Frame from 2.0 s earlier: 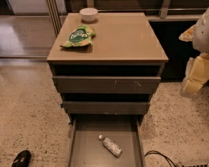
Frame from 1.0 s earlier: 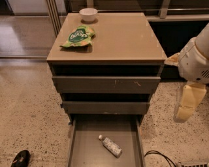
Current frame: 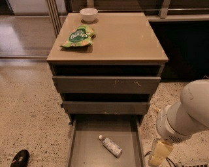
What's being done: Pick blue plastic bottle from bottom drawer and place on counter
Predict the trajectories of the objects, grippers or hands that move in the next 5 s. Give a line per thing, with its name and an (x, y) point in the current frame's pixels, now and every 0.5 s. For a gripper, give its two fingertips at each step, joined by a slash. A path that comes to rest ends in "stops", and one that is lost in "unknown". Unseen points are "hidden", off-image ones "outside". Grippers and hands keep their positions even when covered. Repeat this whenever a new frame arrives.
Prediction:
robot gripper: (152, 165)/(154, 110) (147, 164)/(150, 112) (137, 159)/(142, 112) (125, 165)/(133, 122) (119, 166)/(128, 127) (116, 166)/(126, 129) (113, 166)/(123, 132) (110, 166)/(121, 136) (108, 166)/(119, 141) (108, 166)/(119, 143) (107, 166)/(120, 145)

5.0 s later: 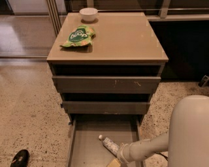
robot gripper: (107, 166)/(120, 145) (106, 166)/(118, 145) (104, 165)/(117, 145) (103, 163)/(116, 145) (101, 161)/(114, 144) (99, 161)/(112, 144) (98, 161)/(111, 144) (98, 158)/(110, 142) (99, 158)/(110, 142) (99, 159)/(110, 143) (96, 159)/(108, 143)

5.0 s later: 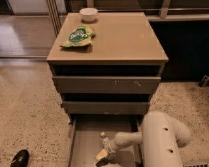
clear plastic bottle with white cap: (107, 147) (106, 148) (102, 150) (101, 150) (99, 150) (100, 149) (102, 146) (101, 146) (101, 146) (101, 147) (99, 147)
robot gripper: (96, 159)/(108, 143) (97, 158)/(107, 145) (99, 156)/(104, 148) (99, 156)/(103, 149) (99, 156)/(103, 150) (98, 157)/(104, 148) (95, 160)/(106, 144) (95, 160)/(105, 144) (94, 159)/(104, 144) (94, 158)/(103, 145) (96, 157)/(102, 147)

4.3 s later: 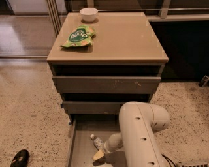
clear plastic bottle with white cap: (101, 146) (100, 147) (99, 147) (98, 148) (98, 148) (98, 142) (98, 140) (98, 139) (100, 133) (103, 126) (103, 122)
robot gripper: (93, 159)/(104, 144) (95, 158)/(103, 146) (97, 156)/(102, 148) (98, 155)/(101, 149) (98, 156)/(101, 149) (98, 150)/(102, 143) (100, 147)/(104, 141) (100, 146)/(103, 140) (102, 140)/(105, 134) (105, 133)/(108, 127) (106, 130)/(109, 123)

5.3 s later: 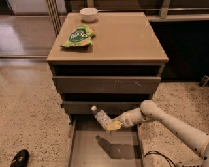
clear plastic bottle with white cap: (104, 120) (105, 117) (108, 113) (110, 108) (110, 106) (112, 95) (114, 81) (117, 68) (120, 58) (123, 48) (123, 41)
robot gripper: (107, 128)/(110, 122) (109, 125)/(112, 118) (112, 122)/(115, 114) (114, 118)/(117, 109) (115, 116)/(117, 106) (118, 107)/(120, 96) (121, 95)/(123, 84) (123, 82)/(125, 72) (125, 72)/(128, 63) (128, 63)/(130, 54) (127, 56)/(130, 47)

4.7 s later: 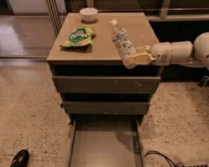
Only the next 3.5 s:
clear plastic bottle with white cap: (123, 45) (123, 39) (122, 34) (121, 31) (118, 35) (118, 36) (117, 36) (117, 37)
robot gripper: (128, 60)/(131, 51) (127, 54)/(130, 45) (125, 48)/(129, 40) (124, 45)/(127, 38) (121, 46)/(125, 40) stops

